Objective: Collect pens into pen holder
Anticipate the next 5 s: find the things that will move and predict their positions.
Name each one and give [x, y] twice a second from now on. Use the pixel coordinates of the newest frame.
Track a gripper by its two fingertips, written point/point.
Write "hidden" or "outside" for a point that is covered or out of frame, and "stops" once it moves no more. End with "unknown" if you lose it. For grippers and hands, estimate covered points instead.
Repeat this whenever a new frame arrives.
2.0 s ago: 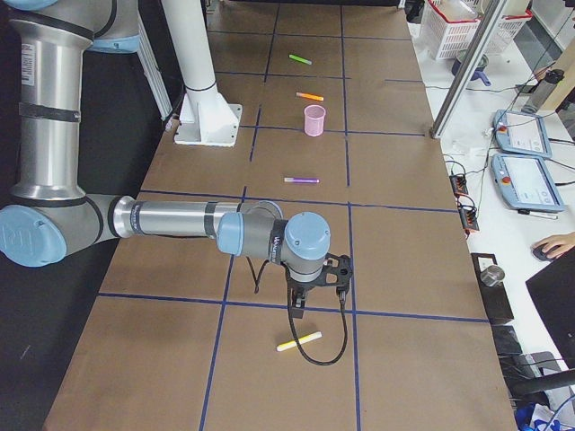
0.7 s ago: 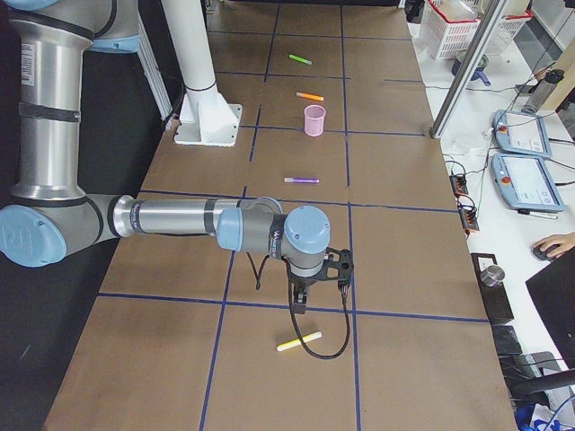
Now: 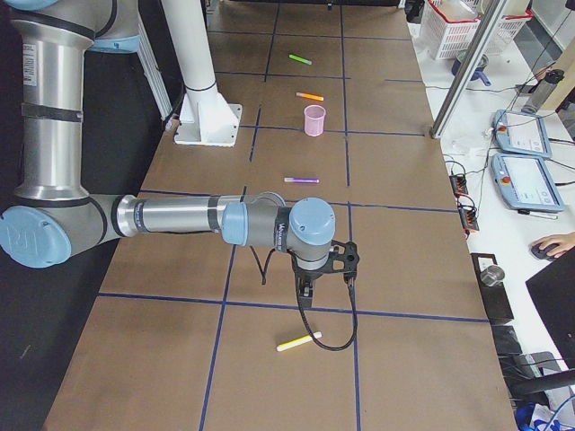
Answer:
robot's left gripper: [331, 4]/[327, 12] [330, 30]/[322, 36] [327, 41]/[318, 47] [325, 44]/[316, 50] [320, 46]/[311, 52] [312, 53]/[304, 60] [308, 58]/[300, 64] [305, 61]/[298, 67] [304, 62]/[298, 67] [302, 64]/[300, 65] [311, 57]/[309, 58]
robot's right gripper: [307, 268]/[305, 301] [312, 260]/[312, 292] [312, 258]/[312, 289] [312, 256]/[313, 287] [312, 256]/[313, 287] [317, 254]/[317, 285] stops

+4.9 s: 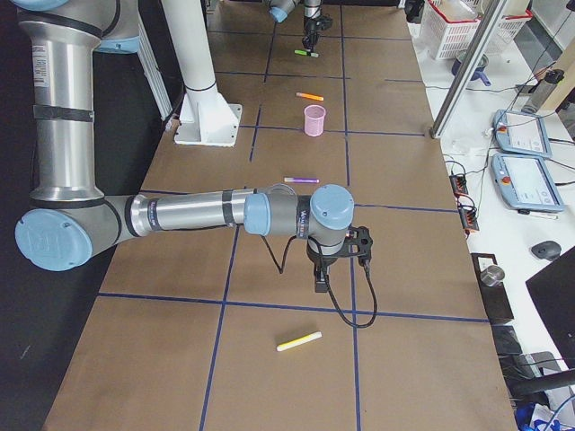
green pen: [306, 54] [322, 50] [333, 52] [331, 71] [327, 91] [326, 101] [325, 106] [320, 114] [316, 119] stops
robot's left gripper: [308, 58]/[307, 60] [327, 47]/[325, 48] [338, 53]/[336, 53] [336, 69]/[334, 70] [329, 94]/[327, 95] [330, 100]/[328, 100] [330, 104]/[328, 105] [331, 103]/[324, 105] [331, 91]/[319, 93] [341, 78]/[331, 80] [339, 79]/[330, 83]
robot's right gripper: [318, 255]/[319, 286] [321, 249]/[322, 281] [323, 246]/[325, 277] [324, 245]/[326, 276] [325, 243]/[327, 274] [325, 242]/[327, 273] [325, 242]/[327, 273] [325, 241]/[327, 272] [324, 244]/[326, 275] [324, 275]/[329, 307] [315, 309]/[325, 340]

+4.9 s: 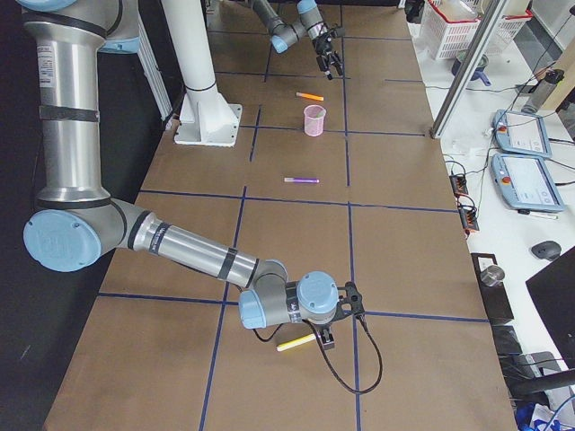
yellow pen: [299, 341] [299, 341] [299, 341] [299, 341] [299, 341] [299, 341] [300, 340] [304, 333] [322, 278] [342, 216] [362, 154]
robot's left gripper: [340, 78]/[331, 82] [337, 80]/[329, 84] [337, 80]/[328, 85] [337, 81]/[328, 85] [336, 81]/[328, 85] [336, 81]/[328, 85] [336, 80]/[327, 85] [336, 81]/[327, 86] [333, 83]/[325, 89] [328, 84]/[321, 92] [321, 91]/[314, 99]
robot's right gripper: [317, 307]/[326, 338] [308, 316]/[318, 346] [302, 323]/[312, 352] [304, 324]/[314, 352] [307, 326]/[315, 352] [307, 328]/[314, 351] [310, 333]/[313, 344] [314, 327]/[316, 332] [334, 298]/[337, 303] [367, 237]/[370, 241] [377, 155]/[379, 159]

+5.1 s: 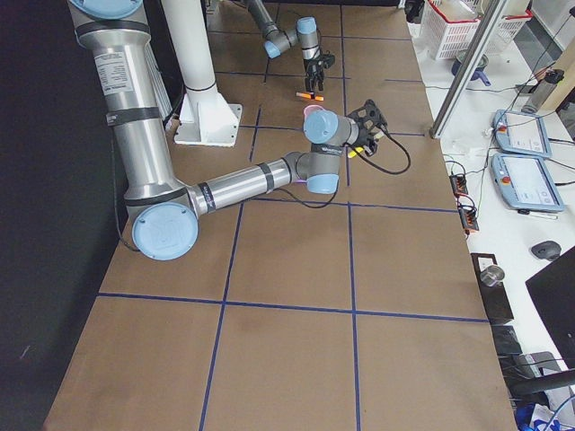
yellow pen: [366, 144] [355, 121] [343, 104] [329, 100] [318, 98] [319, 104] [318, 110] [316, 112] stops
robot's right gripper: [375, 143]/[377, 147] [361, 107]/[363, 111] [349, 96]/[351, 100] [335, 91]/[336, 94] [322, 91]/[324, 94] [323, 99]/[325, 101] [323, 99]/[326, 105] [319, 88]/[327, 103] [322, 85]/[331, 101] stops

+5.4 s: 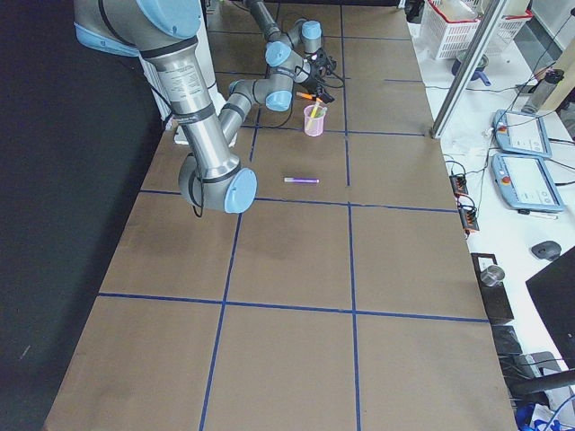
orange pen: [310, 96] [317, 87] [324, 79] [328, 75] [327, 84] [325, 93] hidden hidden hidden hidden hidden
robot's left gripper: [314, 101]/[313, 103] [314, 98]/[313, 99] [322, 84]/[321, 85] [336, 74]/[334, 75] [333, 80]/[331, 80] [327, 93]/[325, 92] [330, 94]/[328, 95] [332, 101]/[330, 101] [328, 107]/[326, 108] [328, 104]/[321, 106] [335, 91]/[322, 93]
robot's right gripper: [324, 84]/[332, 101] [324, 84]/[332, 101] [325, 96]/[332, 113] [321, 119]/[324, 137] [318, 130]/[320, 148] [317, 131]/[319, 149] [317, 133]/[319, 151] stops

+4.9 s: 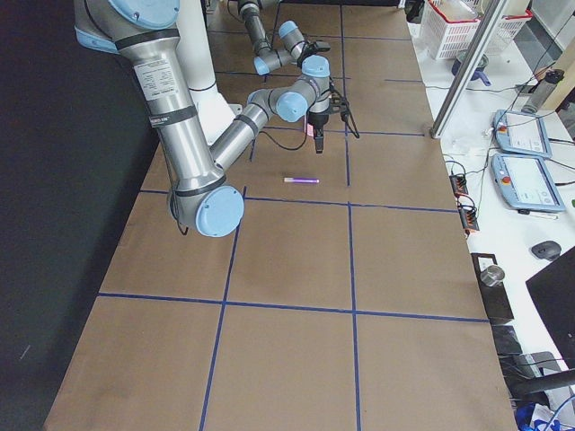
purple pen: [302, 180] [302, 180] [302, 180] [302, 180] [302, 180] [302, 180] [302, 179] [301, 178] [310, 156] [317, 130] [321, 103]
robot's left gripper: [332, 95]/[320, 97] [348, 70]/[337, 73] [355, 48]/[345, 51] [355, 39]/[345, 42] [354, 39]/[344, 43] [354, 39]/[344, 43] [355, 40]/[345, 44] [355, 41]/[345, 44] [356, 39]/[347, 43] [355, 33]/[346, 39] [354, 24]/[345, 31]
robot's right gripper: [317, 135]/[319, 153] [311, 143]/[311, 160] [312, 155]/[312, 172] [312, 168]/[313, 185] [312, 170]/[312, 186] [312, 173]/[312, 188] [312, 176]/[312, 187] [311, 178]/[312, 181] [318, 163]/[318, 167] [333, 121]/[334, 124] [335, 93]/[336, 97]

